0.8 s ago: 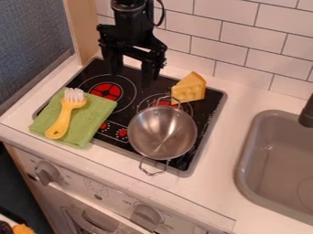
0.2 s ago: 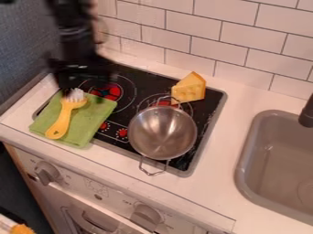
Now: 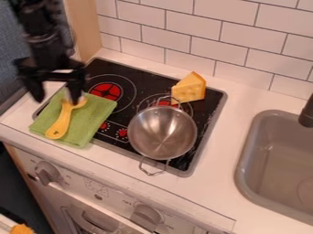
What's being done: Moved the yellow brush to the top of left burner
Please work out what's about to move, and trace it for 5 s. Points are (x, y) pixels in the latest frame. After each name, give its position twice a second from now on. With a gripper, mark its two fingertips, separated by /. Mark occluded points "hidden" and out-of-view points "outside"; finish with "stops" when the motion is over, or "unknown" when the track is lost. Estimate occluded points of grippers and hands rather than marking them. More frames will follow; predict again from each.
yellow brush with white bristles: (67, 112) (68, 109) (69, 108) (70, 107) (70, 106) (63, 96) (67, 83) (88, 79) (101, 73) (108, 72) (110, 73)
black robot gripper: (40, 102)/(75, 104) (34, 106)/(69, 105) (44, 105)/(77, 105) (54, 104)/(86, 106) (61, 104)/(91, 107) (60, 91)/(85, 96) (64, 77)/(89, 81) (85, 75)/(107, 79) (99, 69)/(119, 74) (104, 68)/(127, 73) (100, 58)/(127, 64)

